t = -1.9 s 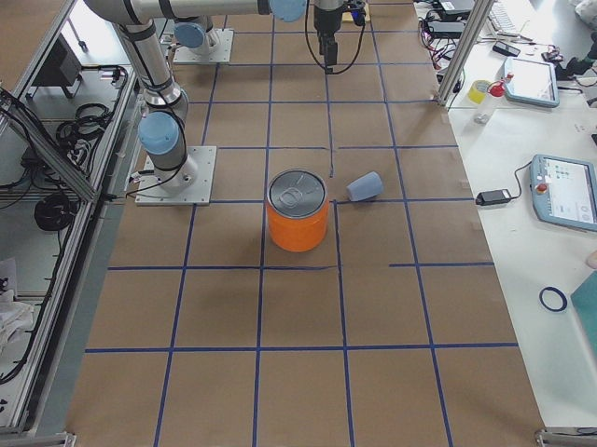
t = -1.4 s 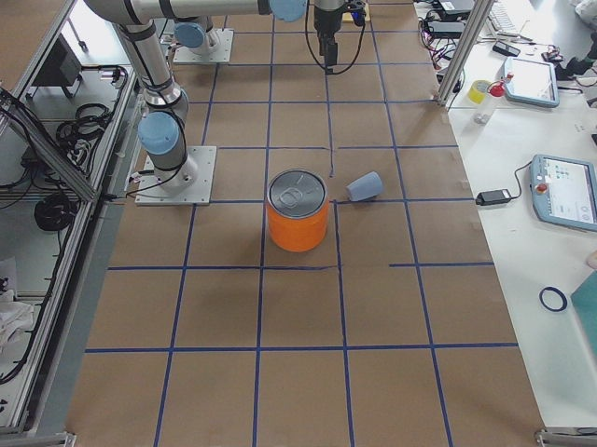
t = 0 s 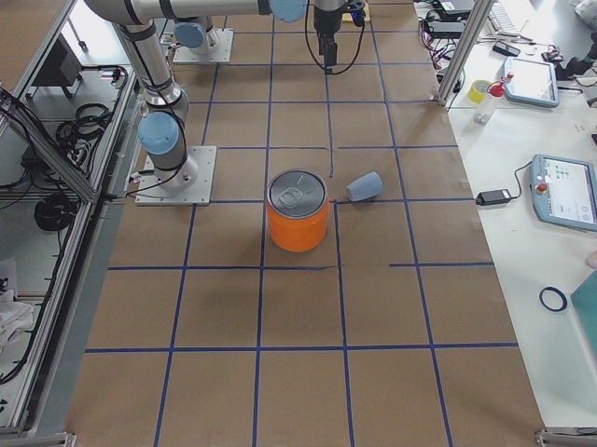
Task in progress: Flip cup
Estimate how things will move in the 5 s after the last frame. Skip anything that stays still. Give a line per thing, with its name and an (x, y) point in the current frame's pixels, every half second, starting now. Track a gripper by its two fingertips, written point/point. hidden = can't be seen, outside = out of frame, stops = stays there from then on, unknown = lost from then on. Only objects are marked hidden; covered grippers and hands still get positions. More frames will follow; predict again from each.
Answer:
light blue cup: (365, 187) (365, 187) (365, 187) (365, 187) (365, 187) (365, 187) (365, 187) (367, 185) (370, 163) (363, 130) (354, 110)
robot's right gripper: (323, 57)/(328, 75) (326, 64)/(332, 82) (349, 103)/(356, 122) (359, 143)/(368, 163) (355, 164)/(366, 183) (356, 174)/(367, 193) (360, 185)/(371, 203) (365, 191)/(370, 198) (371, 170)/(374, 175) (363, 130)/(367, 133) (348, 113)/(353, 114)

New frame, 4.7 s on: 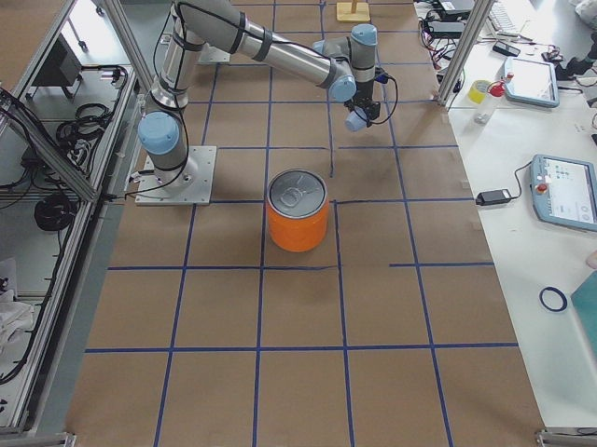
light blue cup: (359, 118) (351, 106) (343, 94) (335, 81) (332, 83) stops
robot's left gripper: outside outside outside outside outside outside outside outside outside/(326, 10) (332, 17)/(335, 26) (344, 34)/(349, 39)
robot's right gripper: (358, 124)/(362, 126) (344, 107)/(348, 108) (339, 99)/(343, 99) (332, 87)/(336, 87) (329, 89)/(333, 89) (322, 89)/(336, 89) (323, 81)/(343, 80) (334, 66)/(357, 67) (336, 65)/(359, 73) (336, 62)/(355, 74) (337, 57)/(348, 74)

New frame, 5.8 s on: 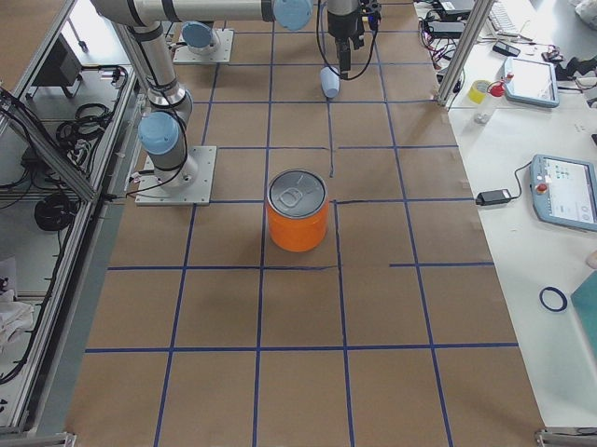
light blue cup: (329, 82) (329, 82) (329, 82) (329, 82) (330, 81) (334, 73) (341, 54) (348, 39) (354, 29) (354, 32) (353, 37)
robot's left gripper: (356, 51)/(361, 48) (341, 65)/(347, 61) (331, 72)/(337, 66) (328, 76)/(332, 72) (331, 74)/(332, 73) (335, 68)/(336, 68) (344, 50)/(344, 50) (349, 29)/(350, 30) (360, 25)/(360, 25) (360, 34)/(360, 35) (356, 37)/(356, 38)

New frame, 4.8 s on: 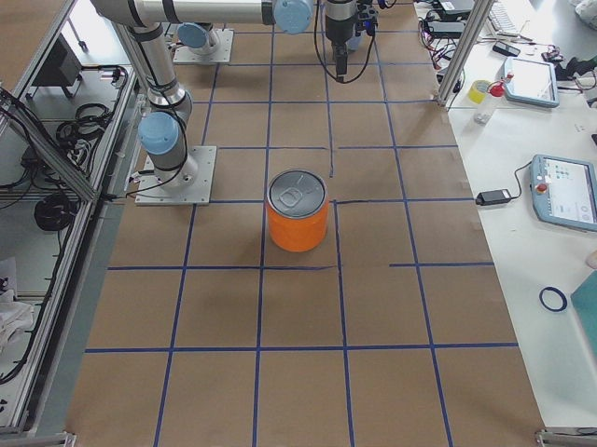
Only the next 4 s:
robot's left gripper: (357, 36)/(357, 37) (355, 36)/(356, 39) (353, 13)/(357, 25) outside/(339, 3) outside outside outside stops

